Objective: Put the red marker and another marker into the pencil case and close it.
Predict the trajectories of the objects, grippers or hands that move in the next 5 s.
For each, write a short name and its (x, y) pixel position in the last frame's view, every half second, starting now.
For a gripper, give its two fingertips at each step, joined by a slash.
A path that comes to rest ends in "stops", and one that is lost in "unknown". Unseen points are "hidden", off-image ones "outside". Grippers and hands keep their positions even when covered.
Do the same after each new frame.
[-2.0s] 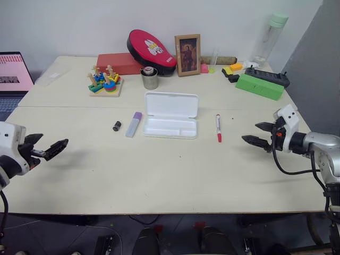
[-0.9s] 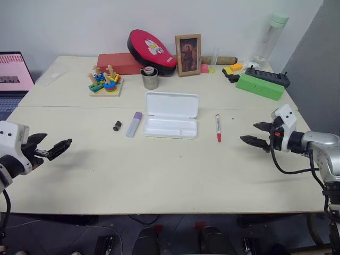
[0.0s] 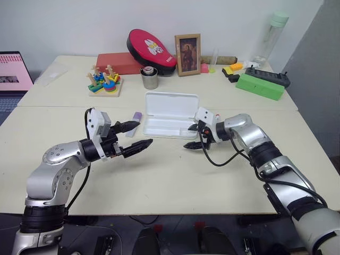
white plastic pencil case: (171, 115) (172, 115) (173, 116) (166, 134) (163, 146) stops
red and white marker: (218, 128) (218, 128) (218, 128) (218, 128) (218, 128) (218, 128) (218, 128) (218, 128) (207, 128) (176, 128) (159, 153)
left gripper: (140, 123)/(153, 140) (142, 122)/(155, 139) (141, 126)/(155, 142) (121, 141)/(136, 157) (123, 141)/(137, 157) (134, 136)/(147, 153) (160, 125)/(174, 144) (168, 121)/(182, 140) (156, 127)/(171, 145) (128, 142)/(144, 158) (103, 150)/(121, 165)
right gripper: (188, 129)/(183, 146) (184, 135)/(183, 145) (183, 137)/(182, 141) (184, 156)/(183, 160) (181, 164)/(181, 171) (187, 145)/(185, 164) (225, 116)/(211, 129) (224, 127)/(211, 134) (210, 130)/(205, 135) (183, 127)/(181, 133) (166, 150)/(166, 156)

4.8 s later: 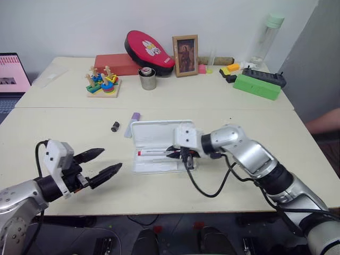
purple highlighter: (133, 125) (133, 125) (133, 125) (133, 125) (133, 125) (134, 124) (133, 107) (133, 90) (148, 129) (152, 159) (154, 165)
left gripper: (105, 149)/(122, 164) (99, 151)/(118, 166) (101, 129)/(121, 137) (103, 113)/(125, 116) (118, 124)/(133, 132) (126, 129)/(134, 134) (124, 112)/(134, 117) (123, 95)/(134, 101) (138, 128)/(146, 137) (143, 156)/(147, 166) (148, 160)/(150, 174)
right gripper: (166, 150)/(166, 156) (165, 151)/(165, 156) (164, 118)/(161, 134) (168, 89)/(160, 112) (169, 85)/(160, 107) (170, 84)/(160, 107) (173, 88)/(166, 112) (176, 91)/(172, 117) (184, 104)/(182, 131) (189, 114)/(187, 140) (190, 122)/(188, 147)

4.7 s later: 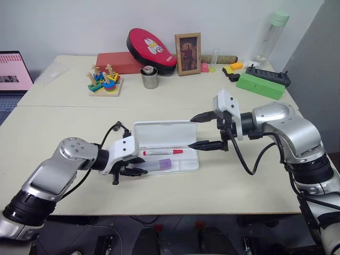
small black sharpener: (117, 126) (117, 126) (117, 126) (117, 126) (117, 126) (117, 126) (117, 126) (124, 127) (155, 133) (180, 140) (183, 162)
left gripper: (146, 161)/(148, 172) (149, 158)/(151, 174) (153, 155)/(154, 177) (151, 143)/(157, 163) (111, 131)/(130, 137) (104, 130)/(123, 132) (111, 127)/(124, 129) (119, 127)/(127, 130) (151, 131)/(156, 136) (176, 136)/(180, 142) (179, 158)/(183, 165)
right gripper: (190, 120)/(188, 146) (190, 123)/(188, 148) (190, 125)/(187, 151) (188, 122)/(185, 147) (178, 99)/(172, 124) (174, 89)/(167, 114) (175, 89)/(167, 114) (179, 90)/(171, 115) (197, 95)/(189, 120) (212, 101)/(204, 126) (212, 122)/(205, 146)

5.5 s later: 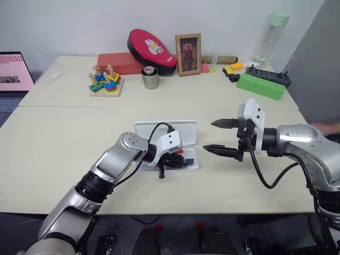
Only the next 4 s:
white plastic pencil case: (166, 148) (166, 148) (166, 148) (166, 148) (166, 149) (167, 153) (166, 158) (165, 159) (164, 160)
left gripper: (184, 158)/(188, 165) (187, 152)/(192, 163) (178, 133)/(188, 151) (129, 106)/(147, 118) (114, 115)/(132, 126) (118, 119)/(134, 132) (119, 125)/(135, 138) (120, 126)/(135, 139) (114, 121)/(131, 132)
right gripper: (211, 124)/(202, 147) (210, 124)/(202, 147) (207, 113)/(199, 135) (194, 79)/(184, 94) (185, 103)/(179, 109) (179, 123)/(176, 127) (180, 137)/(178, 141) (180, 146)/(179, 149) (175, 146)/(173, 149)

